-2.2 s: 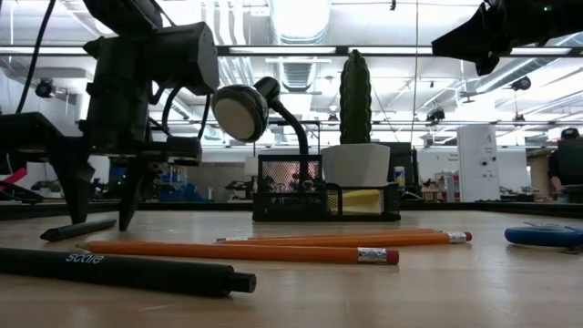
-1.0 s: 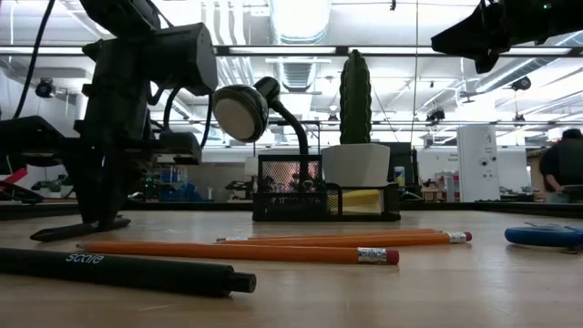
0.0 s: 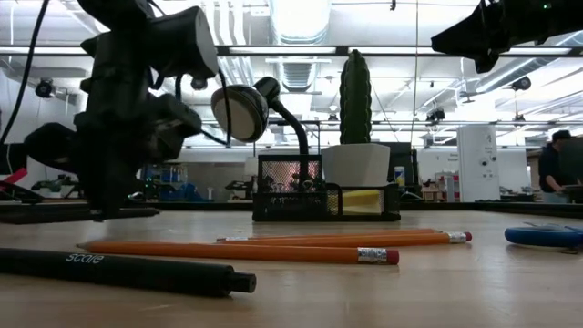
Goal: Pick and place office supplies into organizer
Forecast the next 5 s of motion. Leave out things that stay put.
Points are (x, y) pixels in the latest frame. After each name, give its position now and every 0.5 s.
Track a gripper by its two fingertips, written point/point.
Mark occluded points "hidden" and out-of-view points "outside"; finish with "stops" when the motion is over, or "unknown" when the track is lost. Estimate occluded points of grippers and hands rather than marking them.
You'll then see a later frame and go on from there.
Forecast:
black pen: (77, 215) (176, 194) (278, 139) (306, 115) (300, 94) (285, 101) (281, 120) (276, 138) (273, 148) (281, 160) (289, 172)
robot's left gripper: (108, 210)/(110, 210) (201, 185)/(203, 184) (284, 130)/(285, 129) (305, 101)/(306, 99) (297, 91)/(298, 90) (283, 91)/(284, 91) (273, 108)/(274, 107) (275, 124)/(276, 123) (274, 128)/(275, 128) stops

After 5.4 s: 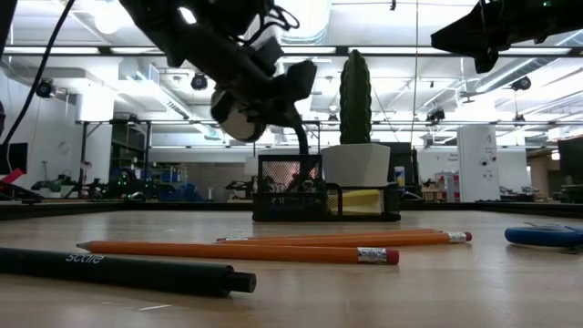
robot's left gripper: (294, 121)/(300, 119) (322, 85)/(327, 80) (306, 4)/outside outside outside outside (230, 9)/(230, 8) (230, 11)/(230, 11) (228, 16)/(228, 15) stops
robot's right gripper: (429, 42)/(429, 45) (429, 41)/(429, 44) (429, 37)/(429, 41) (427, 9)/(426, 16) (429, 43)/(422, 54) (481, 32)/(454, 50) outside/(551, 153) outside/(553, 221) outside/(561, 253) outside/(574, 262) outside/(578, 264)

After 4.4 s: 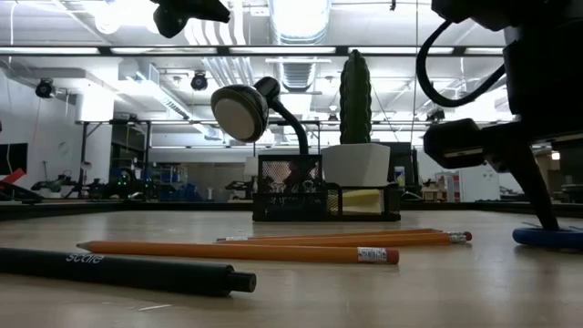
blue-handled scissors: (556, 236) (551, 236) (555, 231) (494, 174) (434, 117) (365, 94) (324, 77) (309, 76) (299, 90) (291, 105) (295, 118)
robot's right gripper: outside/(574, 263) outside/(579, 264) outside/(576, 247) (538, 180)/(518, 182) (395, 98)/(390, 102) (327, 67)/(326, 72) (300, 46)/(302, 50) (300, 35)/(302, 40) (287, 56)/(289, 60) (280, 79)/(283, 82) (284, 95)/(287, 98)

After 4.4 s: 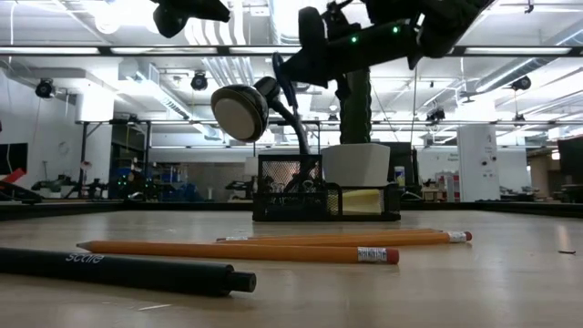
blue-handled scissors: (291, 102) (294, 116) (298, 129) (300, 135) (300, 137) (299, 142) (296, 149) (295, 153) (296, 153) (285, 157) (268, 164)
robot's right gripper: (281, 72)/(284, 76) (282, 90)/(285, 93) (290, 101)/(293, 104) (289, 105)/(292, 108) (290, 106)/(294, 109) (293, 111)/(296, 115) (292, 110)/(295, 114) (285, 121)/(288, 124) (285, 126)/(289, 130) stops

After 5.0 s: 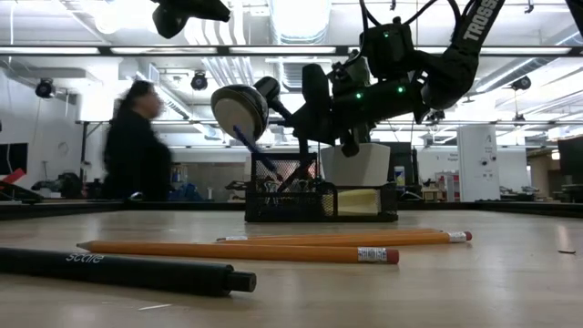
orange pencil: (240, 251) (240, 251) (240, 251) (240, 251) (240, 251) (240, 251) (240, 251) (240, 251) (240, 251) (240, 254) (241, 264)
robot's right gripper: (284, 126)/(291, 133) (282, 96)/(287, 104) (307, 12)/(308, 22) (368, 8)/(363, 20) (352, 44)/(342, 56) (322, 81)/(310, 91) (347, 177)/(331, 179) (354, 212)/(339, 212) (379, 245)/(364, 243) (373, 245)/(369, 244) (359, 238)/(358, 238)

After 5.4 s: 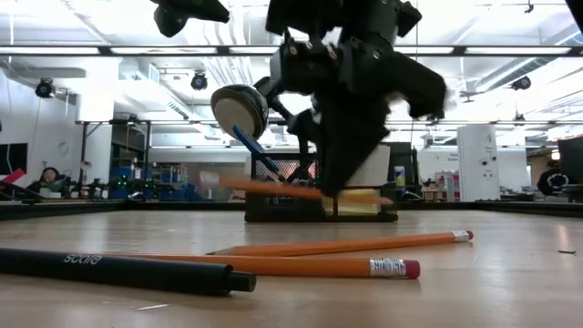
orange pencil: (295, 190) (293, 143) (291, 95) (290, 77) (289, 106) (290, 125) (288, 137) (286, 143) (285, 146) (282, 148) (281, 151)
robot's left gripper: (227, 17)/(227, 17) (226, 5)/(226, 5) outside stops
robot's right gripper: (325, 196)/(324, 196) (290, 118)/(290, 119) (291, 87)/(291, 88) (292, 82)/(292, 83) (286, 108)/(286, 108) (288, 124)/(288, 124) (286, 136)/(286, 136) (285, 150)/(285, 151) (287, 152)/(287, 152) (279, 146)/(279, 146) (283, 157)/(283, 157)

